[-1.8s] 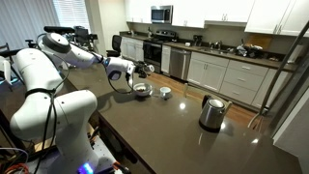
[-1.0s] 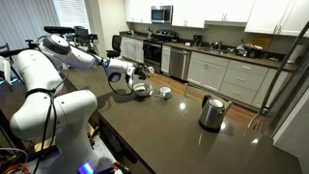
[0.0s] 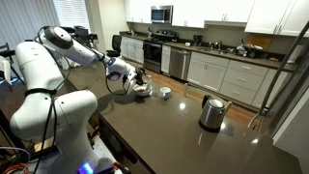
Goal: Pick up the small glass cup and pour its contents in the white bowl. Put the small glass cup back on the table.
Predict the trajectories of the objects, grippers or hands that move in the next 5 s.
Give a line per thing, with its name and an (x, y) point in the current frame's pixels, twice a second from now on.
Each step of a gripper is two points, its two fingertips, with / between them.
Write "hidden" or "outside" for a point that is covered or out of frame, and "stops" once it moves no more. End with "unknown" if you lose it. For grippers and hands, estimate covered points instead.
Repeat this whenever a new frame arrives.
small clear glass cup: (147, 80) (147, 82) (145, 80) (142, 75) (139, 70) (139, 69) hidden hidden hidden hidden hidden
gripper: (146, 83)/(148, 76) (145, 85)/(147, 78) (143, 83)/(146, 76) (140, 79)/(144, 72) (134, 72)/(139, 65) (134, 72)/(138, 65) (133, 72)/(137, 65) (127, 71)/(132, 66) (123, 68)/(130, 64) (121, 70)/(127, 67) (119, 73)/(126, 71)

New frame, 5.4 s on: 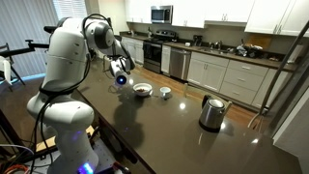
gripper: (119, 75)/(126, 73) (121, 77)/(128, 75) (120, 79)/(128, 77) (119, 81)/(126, 79) (118, 83)/(126, 81) (118, 84)/(126, 82) (118, 85)/(127, 83) (118, 86)/(127, 84) (117, 86)/(126, 83) (119, 85)/(127, 81) (121, 87)/(129, 82)

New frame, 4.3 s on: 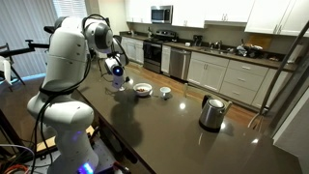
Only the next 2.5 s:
gripper: (118, 85)/(126, 82) (120, 85)/(128, 80) (122, 92)/(129, 86) (124, 91)/(131, 84) (126, 83)/(133, 76) (128, 77)/(134, 69)

